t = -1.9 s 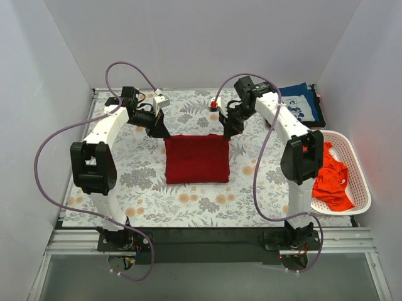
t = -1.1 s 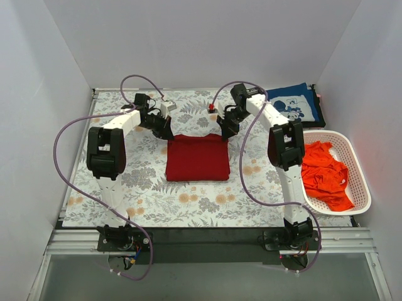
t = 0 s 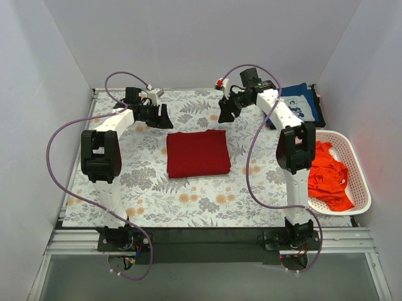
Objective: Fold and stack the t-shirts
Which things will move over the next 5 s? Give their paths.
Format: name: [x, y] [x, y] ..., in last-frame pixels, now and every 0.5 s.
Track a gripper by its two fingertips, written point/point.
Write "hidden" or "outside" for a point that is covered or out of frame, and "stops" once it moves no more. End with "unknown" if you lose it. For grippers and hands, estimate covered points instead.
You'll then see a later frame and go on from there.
folded dark red t-shirt: [198, 154] [198, 154] [198, 154] [198, 154] [198, 155] [200, 166] [200, 167] [205, 181] stops
robot's left gripper: [166, 125]/[173, 127] [181, 137]/[184, 135] [180, 141]/[183, 136] [183, 140]/[188, 137] [185, 160]/[190, 156] [187, 164]/[193, 163] [192, 143]/[197, 146] [193, 161]/[198, 163] [201, 157]/[206, 161] [203, 160]/[206, 163] [205, 162]/[207, 167]
robot's right gripper: [218, 122]/[221, 116] [206, 132]/[207, 131] [211, 133]/[214, 134] [217, 135]/[221, 136] [214, 161]/[216, 161] [217, 161]/[219, 160] [216, 142]/[217, 142] [221, 176]/[222, 175] [217, 149]/[218, 148] [218, 141]/[219, 141] [217, 142]/[218, 142]

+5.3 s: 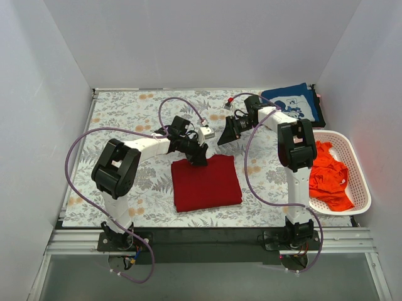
robot's left gripper: [206, 160]/[208, 164] [208, 166]/[208, 167] [208, 166]/[208, 167] [208, 162]/[208, 163] [207, 155]/[207, 156] [205, 153]/[206, 154] [202, 147]/[203, 153] [181, 143]/[186, 146] [178, 151]/[184, 151] [178, 156]/[184, 156] [179, 157]/[182, 157]
robot's right gripper: [217, 144]/[218, 144] [212, 145]/[213, 145] [203, 162]/[203, 162] [203, 161]/[203, 162] [203, 161]/[203, 162] [203, 161]/[203, 161] [204, 155]/[206, 155] [222, 131]/[226, 129] [226, 152]/[230, 149] [228, 156]/[230, 154] [228, 155]/[229, 154]

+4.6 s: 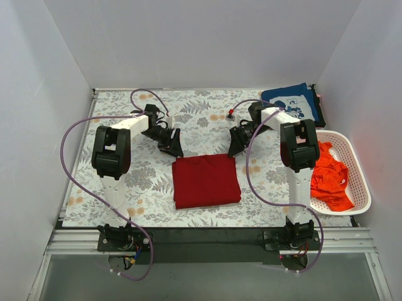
folded dark red t-shirt: [205, 181] [205, 181] [205, 178] [204, 173] [203, 168] [204, 164] stops
robot's left gripper: [178, 156]/[183, 156] [179, 157]/[181, 157] [177, 157]/[178, 157] [174, 155]/[175, 155] [174, 153]/[175, 153] [169, 136]/[180, 137] [190, 147]/[201, 140] [183, 145]/[192, 135] [191, 171]/[200, 162] [188, 165]/[195, 158] [194, 180]/[202, 175]
robot's right gripper: [228, 156]/[230, 154] [228, 155]/[229, 154] [229, 151]/[229, 151] [232, 152]/[232, 152] [229, 149]/[229, 149] [227, 134]/[235, 131] [210, 142]/[216, 144] [217, 136]/[223, 139] [210, 162]/[216, 165] [219, 157]/[224, 160] [212, 174]/[217, 180]

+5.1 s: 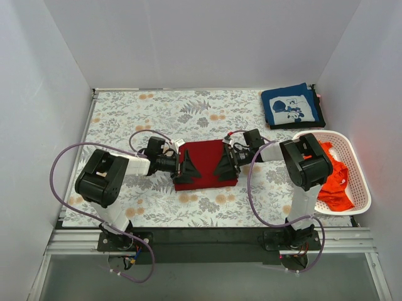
robot's left gripper: [193, 182]/[202, 177] [192, 178]/[199, 176] [188, 193]/[196, 190] [186, 192]/[193, 187] [185, 171]/[194, 172] [215, 158]/[220, 171] [230, 181]/[230, 190] [235, 184]/[235, 190] [236, 179]/[236, 181] [237, 173]/[237, 174] [238, 172]/[239, 173]
robot's right gripper: [213, 174]/[218, 179] [208, 172]/[213, 174] [208, 178]/[213, 182] [222, 178]/[226, 183] [226, 176]/[232, 178] [239, 152]/[251, 152] [243, 154]/[255, 156] [242, 160]/[254, 164] [238, 164]/[248, 172] [231, 158]/[238, 168] [225, 150]/[231, 157]

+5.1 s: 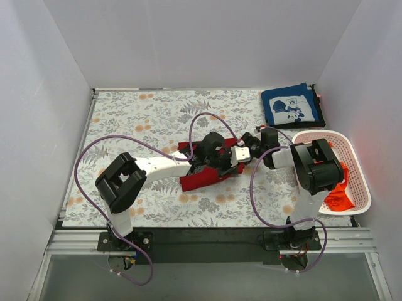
folded dark red t-shirt: [210, 162] [219, 151] [231, 135] [245, 117] [256, 103] [258, 100] [262, 94] [267, 87] [277, 90] [284, 97] [290, 97]
robot's left gripper: [238, 172]/[239, 173] [227, 158]/[232, 170] [206, 151]/[218, 164] [202, 152]/[214, 165] [200, 156]/[212, 168] [199, 157]/[211, 169] [198, 157]/[211, 170] stops
robot's right gripper: [225, 150]/[230, 157] [228, 141]/[228, 141] [243, 115]/[243, 115] [258, 92]/[258, 92] [262, 86]/[262, 86] [264, 81]/[264, 81] [266, 77]/[266, 77] [274, 70]/[274, 70] [286, 73]/[286, 73] [296, 78]/[296, 78] [304, 80]/[304, 80]

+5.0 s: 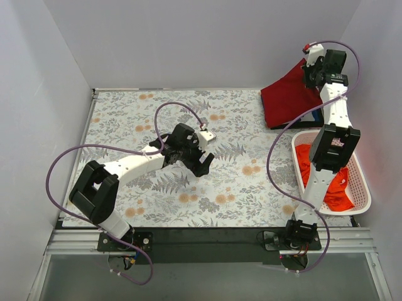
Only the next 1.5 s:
folded dark red t-shirt: [290, 97] [292, 102] stops
robot's left gripper: [197, 159]/[209, 172] [195, 159]/[207, 172] [188, 146]/[203, 153] [160, 136]/[177, 136]
robot's right gripper: [304, 80]/[304, 80] [308, 77]/[323, 71] [302, 79]/[322, 72] [276, 127]/[292, 121]

